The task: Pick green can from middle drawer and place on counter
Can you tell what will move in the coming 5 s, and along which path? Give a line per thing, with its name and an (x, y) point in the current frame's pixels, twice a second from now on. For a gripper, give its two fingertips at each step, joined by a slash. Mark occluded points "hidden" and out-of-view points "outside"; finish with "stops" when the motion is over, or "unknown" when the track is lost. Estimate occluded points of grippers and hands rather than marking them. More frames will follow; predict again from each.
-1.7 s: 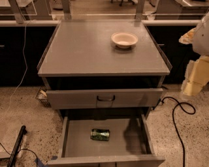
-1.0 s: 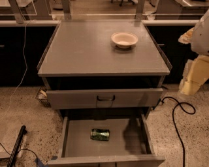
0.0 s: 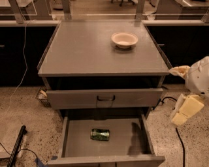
robot gripper: (169, 71)/(172, 126) (160, 83)/(165, 134) (153, 93)/(156, 141) (146, 101)/(147, 146) (139, 110)/(137, 151) (135, 113)/(131, 151) (131, 115)/(125, 150) (129, 114)/(122, 149) (124, 116)/(117, 149) (118, 117)/(111, 148) (113, 120)/(104, 150)

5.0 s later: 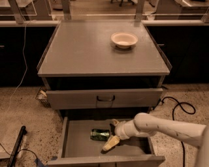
green can: (100, 135) (100, 135) (99, 135) (98, 136) (98, 137) (98, 137) (98, 136) (104, 135) (113, 131) (121, 125) (125, 112)
robot gripper: (113, 120)/(104, 150) (107, 122)/(98, 151) (103, 125)/(96, 149) (101, 128)/(96, 145) (100, 130)/(96, 141) (100, 130)/(96, 141) (100, 130)/(96, 141) (106, 128)/(103, 140) (115, 124)/(112, 138) (122, 117)/(119, 132) (126, 103)/(123, 119)

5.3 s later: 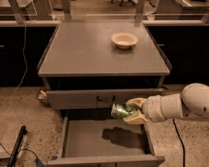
green can: (125, 112) (133, 105) (139, 86) (145, 60) (150, 34) (149, 37) (140, 39) (133, 42) (124, 46) (114, 49) (106, 52)
robot gripper: (126, 103)/(123, 119) (133, 95)/(131, 114) (139, 74)/(136, 96) (144, 47)/(141, 72) (149, 19)/(146, 48) (147, 22)/(145, 50) (138, 26)/(137, 51) (133, 29)/(131, 53) (125, 33)/(123, 55) (115, 38)/(114, 57) (108, 42)/(106, 59)

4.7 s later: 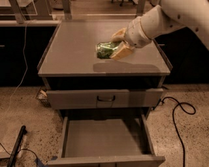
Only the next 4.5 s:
green can: (110, 50) (104, 53) (103, 54) (104, 54) (108, 52) (112, 53) (113, 56) (114, 58) (114, 61) (115, 64)
robot gripper: (111, 39)/(110, 57) (106, 43)/(105, 60) (105, 44)/(104, 60) (106, 43)/(105, 59) (110, 41)/(109, 58) (114, 43)/(112, 59) (115, 47)/(114, 62) (115, 48)/(114, 64) (118, 43)/(117, 69) (120, 37)/(120, 75)

